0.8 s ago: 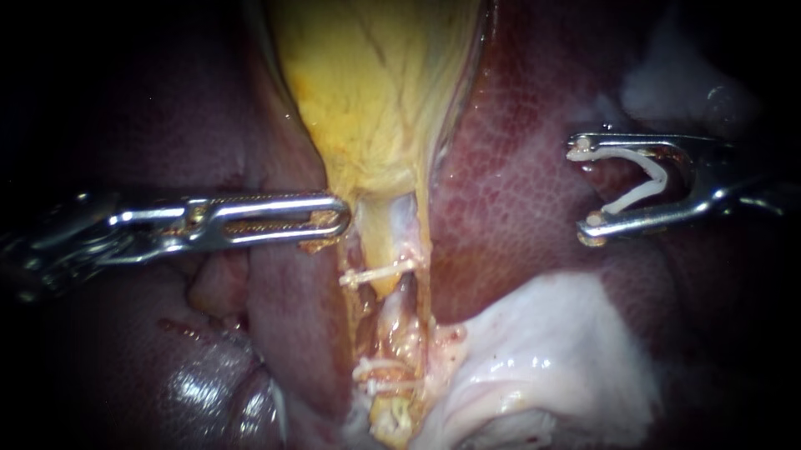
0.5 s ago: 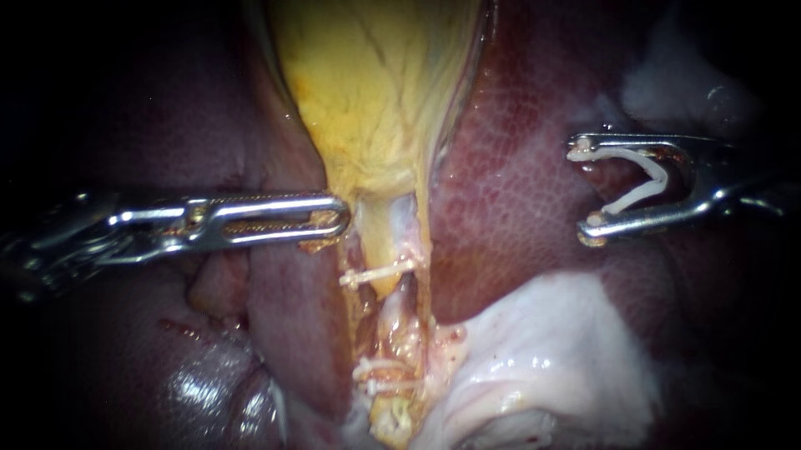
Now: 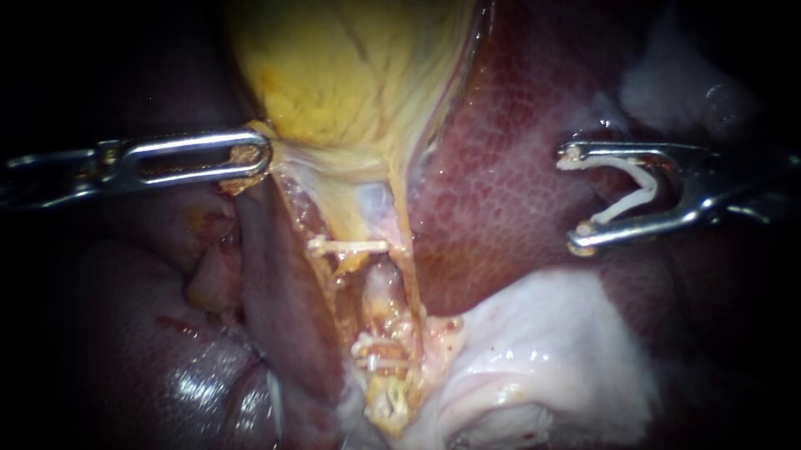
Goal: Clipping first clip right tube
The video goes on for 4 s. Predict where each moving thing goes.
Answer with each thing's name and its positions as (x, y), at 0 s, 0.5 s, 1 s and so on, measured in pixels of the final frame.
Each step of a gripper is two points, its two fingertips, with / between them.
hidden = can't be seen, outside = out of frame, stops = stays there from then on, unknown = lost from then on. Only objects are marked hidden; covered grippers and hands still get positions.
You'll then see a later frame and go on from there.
white surgical clip: (613, 190) (491, 309) (452, 306) (434, 298) (444, 293) (441, 320) (434, 354) (421, 359) (416, 349)
right gripper: (559, 156)/(569, 243) (449, 279)/(453, 354) (417, 279)/(418, 346) (402, 272)/(400, 338) (410, 269)/(411, 332) (412, 295)/(407, 359) (413, 328)/(399, 394) (401, 334)/(389, 402) (390, 341)/(382, 370)

